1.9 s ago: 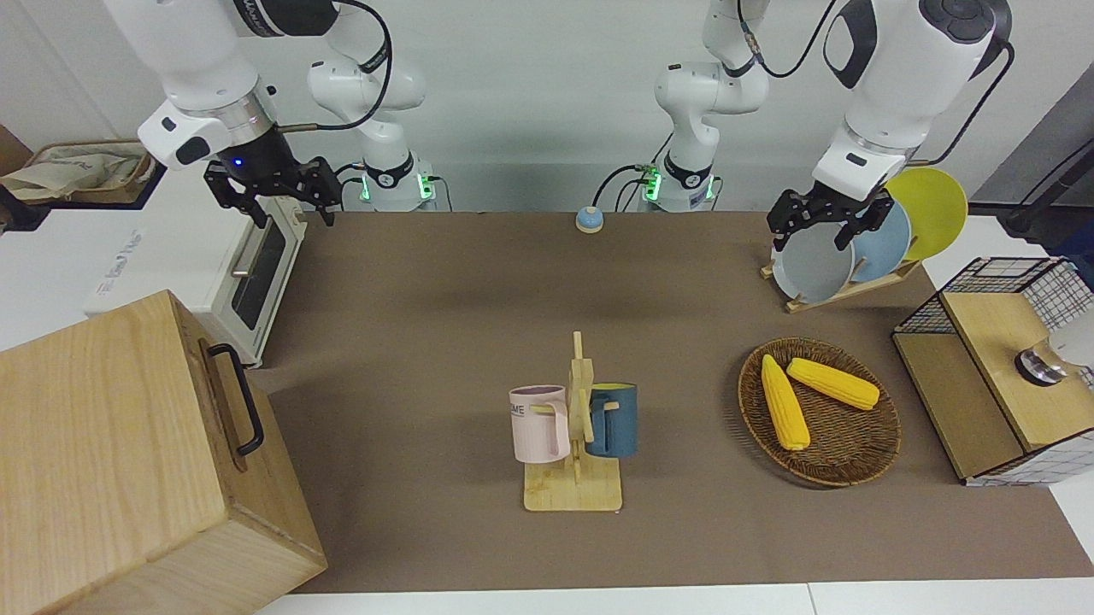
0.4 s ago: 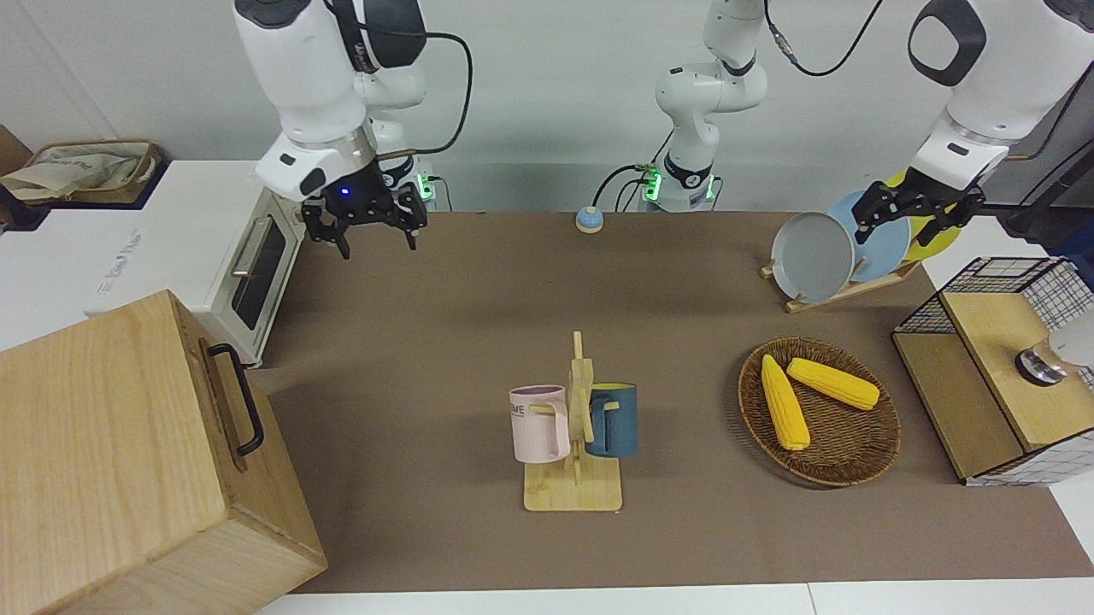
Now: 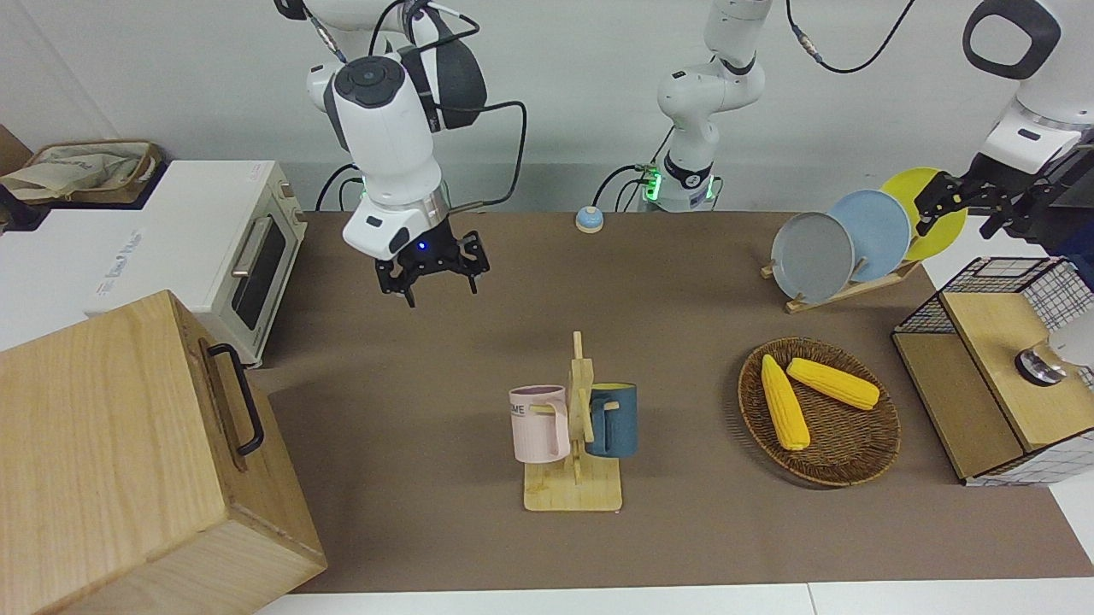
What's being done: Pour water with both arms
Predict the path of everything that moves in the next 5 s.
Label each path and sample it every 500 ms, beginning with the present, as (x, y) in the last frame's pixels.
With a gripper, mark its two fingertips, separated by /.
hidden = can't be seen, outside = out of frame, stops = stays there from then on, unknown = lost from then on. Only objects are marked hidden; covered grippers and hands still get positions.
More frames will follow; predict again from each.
pink mug: (540, 424) (540, 424) (540, 424) (540, 424) (541, 424) (536, 426) (508, 428) (464, 426) (439, 407) (443, 360) (521, 326)
white bottle with silver cap: (1063, 349) (1063, 349) (1063, 349) (1063, 349) (1063, 349) (1063, 349) (1063, 349) (1068, 349) (1071, 340) (1070, 316) (1041, 282)
left gripper: (412, 306)/(475, 292) (459, 366)/(519, 347) (473, 401)/(532, 378) (487, 413)/(521, 391) (498, 420)/(513, 402) (496, 420)/(504, 408) (469, 422)/(474, 411) (426, 419)/(433, 408) (403, 399)/(410, 389) (410, 355)/(418, 346) (494, 318)/(504, 311)
right gripper: (921, 234)/(986, 237) (984, 242)/(1045, 247) (1024, 261)/(1080, 266) (1044, 297)/(1088, 300) (1058, 322)/(1092, 325) (1059, 333)/(1092, 337) (1062, 344)/(1092, 348) (1074, 348)/(1092, 351) (1083, 337)/(1092, 340) (1084, 311)/(1092, 314) (1031, 290)/(1072, 292)

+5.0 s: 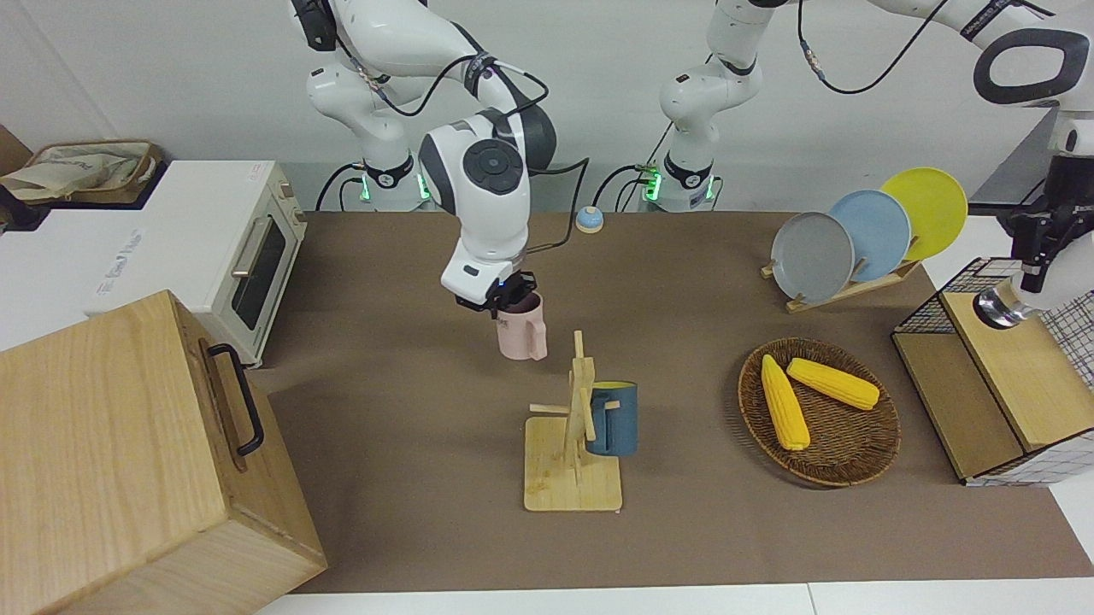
pink mug: (521, 326) (590, 307) (608, 308) (622, 311) (632, 312) stops
white bottle with silver cap: (1041, 282) (974, 255) (913, 243) (854, 233) (798, 225) (754, 222) (710, 220) (682, 223) (664, 230) (647, 237) (642, 243)
left gripper: (494, 318)/(504, 311) (569, 292)/(580, 287) (596, 290)/(607, 286) (619, 290)/(631, 287) (608, 289)/(626, 286) (506, 282)/(544, 282) (403, 276)/(462, 278) (346, 273)/(413, 276) (318, 271)/(386, 274) (290, 270)/(359, 272) (280, 270)/(350, 272)
right gripper: (1031, 290)/(1072, 292) (949, 266)/(992, 268) (889, 255)/(931, 256) (830, 244)/(872, 245) (775, 235)/(817, 236) (732, 230)/(774, 233) (689, 226)/(730, 229) (661, 228)/(703, 231) (644, 236)/(686, 238) (626, 243)/(669, 245) (622, 248)/(664, 249)

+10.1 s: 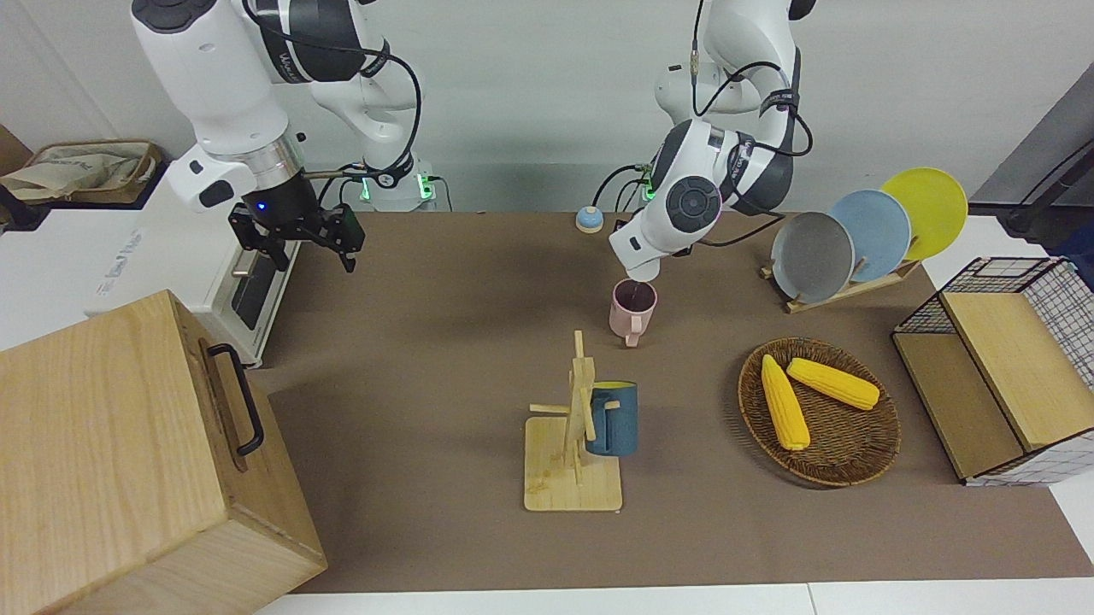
white bottle with silver cap: (643, 256) (643, 256) (643, 256) (644, 258) (646, 252) (644, 247) (657, 247) (703, 258) (779, 258) (892, 242) (962, 258)
right gripper: (624, 251)/(663, 255) (624, 251)/(663, 255) (624, 251)/(663, 255) (625, 254)/(665, 256) (626, 252)/(667, 254) (624, 251)/(666, 253) (637, 253)/(679, 255) (680, 267)/(723, 269) (756, 270)/(798, 272) (866, 256)/(909, 257) (944, 268)/(985, 271)

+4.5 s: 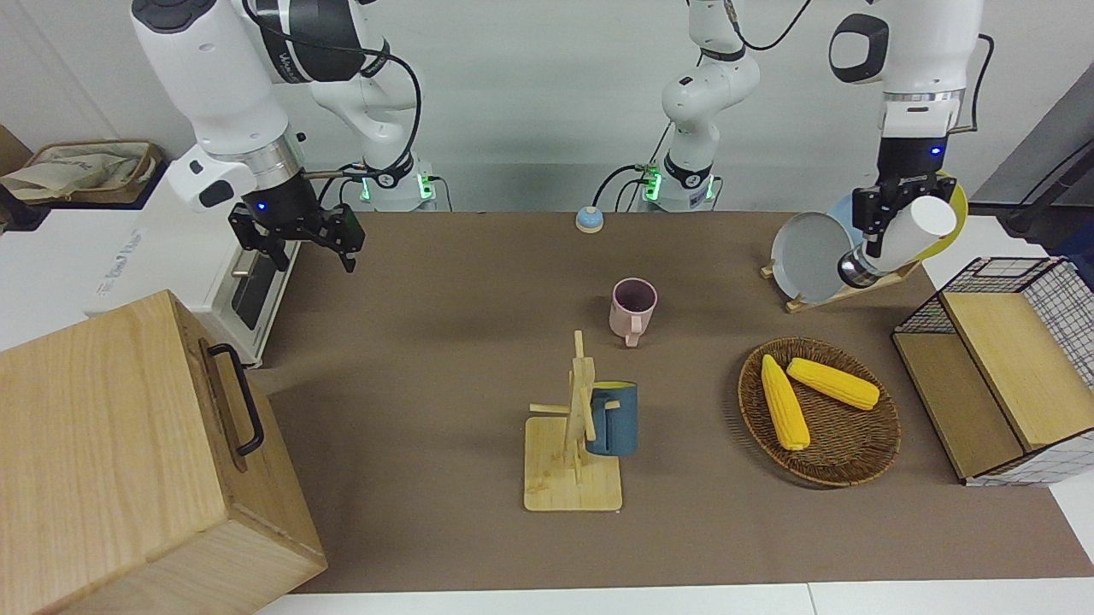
white bottle with silver cap: (899, 241) (967, 259) (1034, 278) (1065, 296) (1070, 307) (1066, 320) (1063, 328) stops
right gripper: (873, 255)/(916, 256) (950, 269)/(990, 272) (1026, 284)/(1063, 288) (1065, 297)/(1092, 301) (1072, 306)/(1092, 309) (1066, 315)/(1092, 318) (1060, 325)/(1092, 328) (1054, 330)/(1092, 333) (1050, 328)/(1092, 332) (1044, 317)/(1092, 319) (1038, 305)/(1092, 307)

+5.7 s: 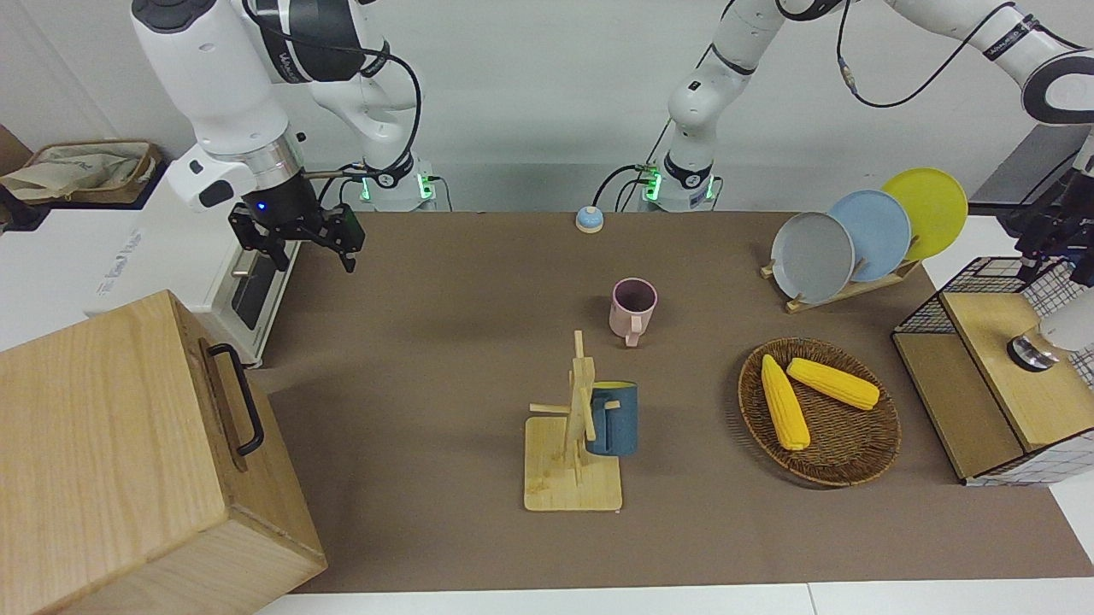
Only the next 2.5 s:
right gripper: (1022, 285)/(1087, 289) (1006, 263)/(1071, 268) (969, 259)/(1033, 261) (931, 256)/(992, 255) (901, 256)/(962, 256) (865, 257)/(924, 259)

